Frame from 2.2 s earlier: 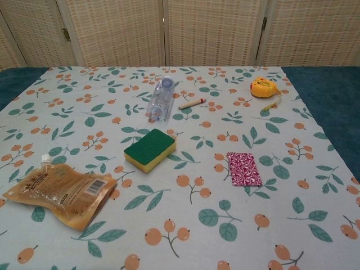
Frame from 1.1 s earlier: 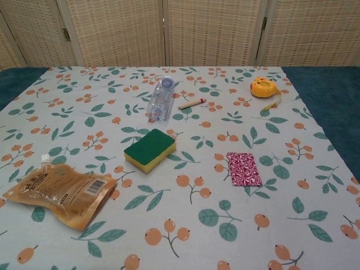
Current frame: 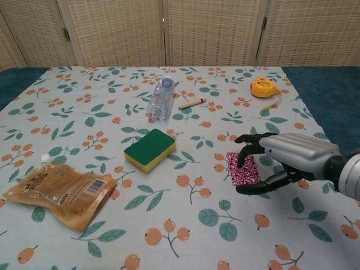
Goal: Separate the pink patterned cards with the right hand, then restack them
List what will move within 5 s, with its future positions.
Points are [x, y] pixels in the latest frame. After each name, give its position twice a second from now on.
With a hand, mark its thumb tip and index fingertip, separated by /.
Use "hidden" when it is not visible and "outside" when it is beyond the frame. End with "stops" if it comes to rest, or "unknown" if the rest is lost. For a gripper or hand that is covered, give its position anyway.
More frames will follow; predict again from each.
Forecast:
pink patterned card: [244, 169] [244, 169] [255, 170] [269, 171] [276, 171] [280, 170] [280, 168] [289, 168] stops
right robot hand: [237, 189]/[240, 167] [226, 191]/[230, 169] [244, 188]/[247, 167] [265, 192]/[265, 168] [273, 193]/[274, 169] [280, 189]/[281, 166] [271, 185]/[274, 164] [270, 175]/[271, 150] [256, 174]/[252, 136] [245, 174]/[237, 128] [241, 168]/[236, 124]

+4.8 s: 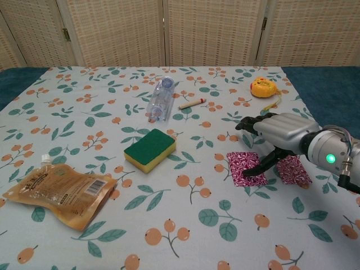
pink patterned card: [249, 168] [244, 155] [244, 152] [243, 149] [240, 142] [237, 136] [235, 130] stops
pink patterned card: [244, 169] [244, 168] [244, 168] [244, 168] [241, 162] stops
right robot hand: [244, 173]/[237, 128] [238, 160]/[235, 117] [252, 163]/[244, 119] [250, 164]/[244, 121] [245, 158]/[240, 115] [242, 149]/[239, 109] [240, 142]/[238, 103] [244, 136]/[241, 96] [259, 155]/[250, 111] [242, 178]/[233, 140] [239, 175]/[233, 141]

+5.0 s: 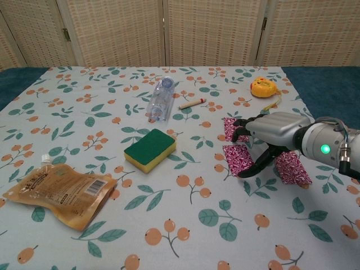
pink patterned card: [240, 160] [240, 160] [240, 160] [240, 160] [243, 157] [260, 147] [295, 160] [290, 161] [290, 163] [291, 166] [291, 167]
right robot hand: [239, 175]/[233, 141] [239, 178]/[233, 143] [242, 178]/[233, 142] [243, 178]/[234, 142] [249, 174]/[239, 141] [267, 164]/[258, 131] [301, 174]/[297, 146] [297, 177]/[289, 147] [296, 179]/[286, 146] [295, 184]/[283, 148] [276, 156]/[266, 122]

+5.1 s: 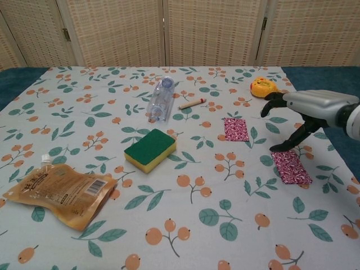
pink patterned card: [236, 129] [236, 129] [236, 129] [237, 130] [237, 130] [241, 128] [265, 137] [291, 158] [290, 164] stops
right robot hand: [271, 149]/[262, 116] [241, 139]/[238, 110] [230, 141]/[228, 113] [229, 142]/[228, 116] [231, 142]/[232, 117] [236, 139]/[235, 115] [265, 151]/[257, 122] [296, 173]/[282, 141] [296, 179]/[282, 147] [295, 180]/[280, 147] [296, 176]/[279, 140]

